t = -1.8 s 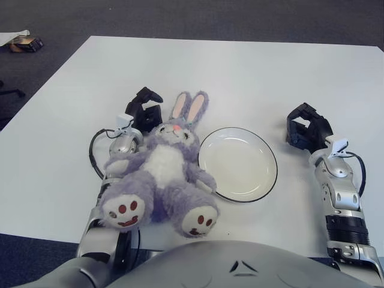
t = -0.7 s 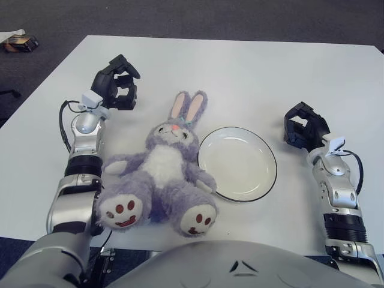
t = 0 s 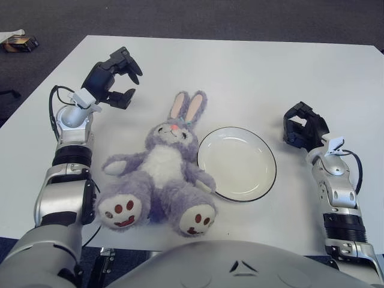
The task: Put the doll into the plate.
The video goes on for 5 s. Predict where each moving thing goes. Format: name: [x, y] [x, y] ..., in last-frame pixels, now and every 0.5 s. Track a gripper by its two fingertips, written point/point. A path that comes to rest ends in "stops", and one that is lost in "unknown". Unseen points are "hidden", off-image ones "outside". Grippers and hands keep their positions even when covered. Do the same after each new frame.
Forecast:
left gripper: [134, 90]/[142, 75] [139, 103]/[149, 73] [147, 113]/[163, 74] [150, 119]/[173, 73] [147, 118]/[175, 70] [144, 118]/[178, 71] [146, 125]/[180, 81] [146, 134]/[180, 92] [147, 140]/[181, 98] [147, 143]/[183, 104] [147, 147]/[184, 112]

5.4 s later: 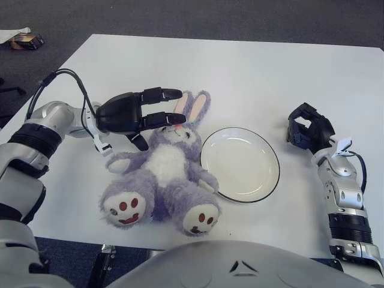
purple plush bunny doll: [164, 173] [164, 174] [166, 174] [167, 177] [170, 178] [174, 180] [179, 180] [184, 179] [187, 175] [190, 172] [192, 167]
left gripper: [146, 149]/[185, 119] [148, 150]/[188, 120] [149, 153]/[191, 128] [148, 157]/[192, 137] [149, 158]/[193, 142] [150, 159]/[195, 147] [155, 159]/[198, 152] [160, 157]/[200, 154] [163, 154]/[200, 153] [166, 152]/[200, 151] [168, 148]/[200, 148]

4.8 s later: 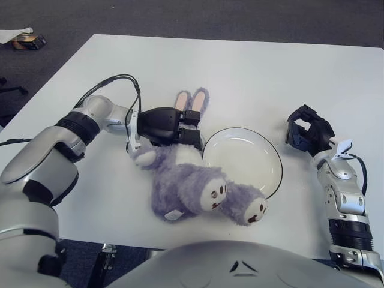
purple plush bunny doll: [191, 170] [192, 163] [187, 157] [182, 156] [179, 157] [174, 151] [169, 134] [173, 119] [185, 111] [194, 106] [206, 103]
left gripper: [168, 150]/[200, 150] [169, 144]/[200, 145] [162, 143]/[194, 140] [157, 143]/[190, 138] [155, 143]/[187, 137] [153, 139]/[182, 131] [148, 126]/[174, 116] [149, 115]/[174, 101] [156, 111]/[181, 92] [162, 107]/[187, 86] [171, 103]/[196, 81]

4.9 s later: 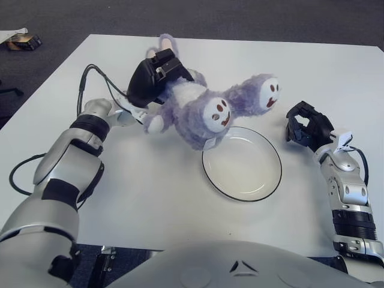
purple plush bunny doll: [203, 103] [218, 106] [229, 112] [237, 121] [246, 132] [257, 146] [265, 155] [268, 158] [270, 163] [273, 165] [275, 162]
left gripper: [169, 103]/[193, 80] [179, 104]/[206, 82] [190, 106]/[217, 86] [193, 110]/[225, 94] [199, 115]/[236, 103] [206, 120]/[246, 112] [212, 124]/[254, 118] [214, 125]/[257, 121] [215, 129]/[258, 125] [216, 131]/[259, 126] [218, 133]/[261, 124]

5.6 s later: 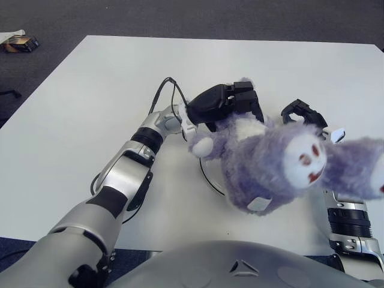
purple plush bunny doll: [278, 159] [279, 155] [276, 163] [273, 167] stops
left gripper: [220, 134]/[263, 122] [222, 135]/[264, 117] [223, 144]/[268, 115] [226, 151]/[270, 115] [222, 153]/[271, 119] [218, 151]/[271, 118] [212, 136]/[255, 91] [220, 118]/[254, 83] [208, 97]/[243, 54] [190, 82]/[224, 30] [160, 87]/[183, 27]

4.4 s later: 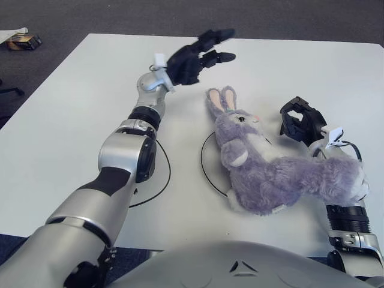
left gripper: [197, 81]/[234, 32] [160, 88]/[184, 25] [160, 85]/[178, 35] [170, 86]/[181, 50] [175, 88]/[186, 71] [176, 86]/[181, 82] [176, 91]/[181, 87] [177, 96]/[182, 92] [178, 100]/[183, 96] [177, 101]/[182, 96] [175, 101]/[178, 97]
right gripper: [284, 115]/[281, 110] [284, 116]/[281, 111] [283, 116]/[280, 111] [283, 116]/[280, 111] [286, 113]/[285, 109] [308, 108]/[311, 106] [309, 108]/[312, 104] [309, 108]/[312, 105] [307, 111]/[310, 108] [300, 116]/[302, 112] [298, 114]/[297, 110]

